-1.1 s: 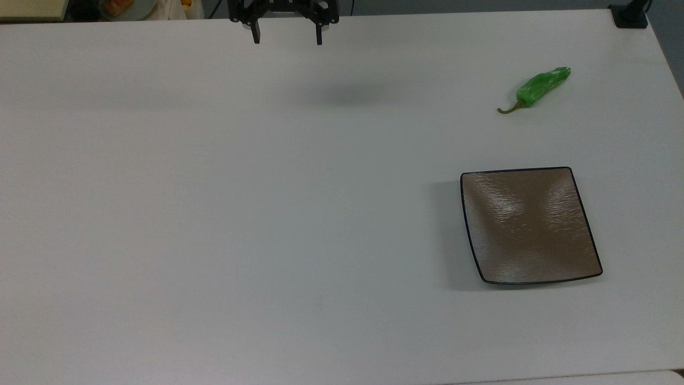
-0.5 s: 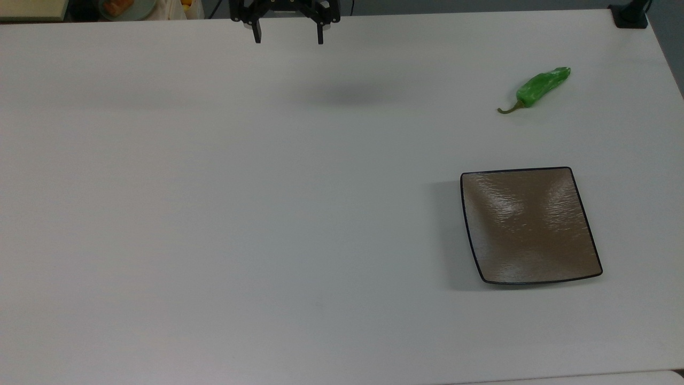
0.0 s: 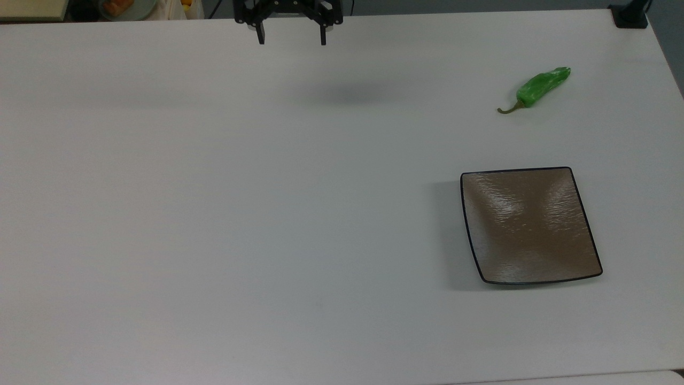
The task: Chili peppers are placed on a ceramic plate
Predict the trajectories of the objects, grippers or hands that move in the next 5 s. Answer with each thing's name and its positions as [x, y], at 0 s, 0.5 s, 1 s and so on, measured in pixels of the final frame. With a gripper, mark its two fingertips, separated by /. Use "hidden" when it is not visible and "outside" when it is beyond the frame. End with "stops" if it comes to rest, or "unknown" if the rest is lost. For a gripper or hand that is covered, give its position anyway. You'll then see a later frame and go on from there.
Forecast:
green chili pepper: [540, 87] [540, 87] [540, 87] [540, 87] [540, 87] [540, 87] [540, 87] [540, 87] [536, 87] [539, 90] [555, 99]
gripper: [268, 41]/[323, 42] [329, 39]/[383, 42] [422, 16]/[475, 22] [477, 28]/[528, 38] [507, 45]/[553, 59] [519, 52]/[563, 65] [521, 69]/[563, 80] [517, 78]/[558, 89] [522, 89]/[543, 95] [526, 91]/[545, 96] [547, 99]/[567, 103]

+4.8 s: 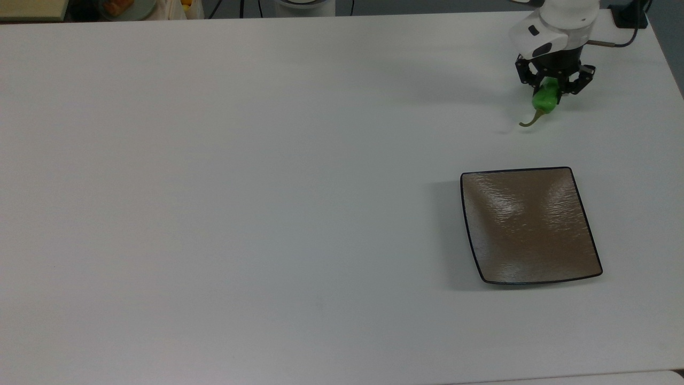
green chili pepper: [552, 92] [561, 109] [557, 136] [547, 181] [540, 209] stops
gripper: [538, 96]/[558, 100] [548, 113]/[570, 118] [545, 142]/[567, 148] [530, 180]/[553, 189] [522, 171]/[568, 190] [523, 160]/[573, 174] [468, 129]/[518, 132] [391, 106]/[441, 106] [329, 69]/[384, 71] [293, 41]/[352, 42] [252, 34]/[310, 34]

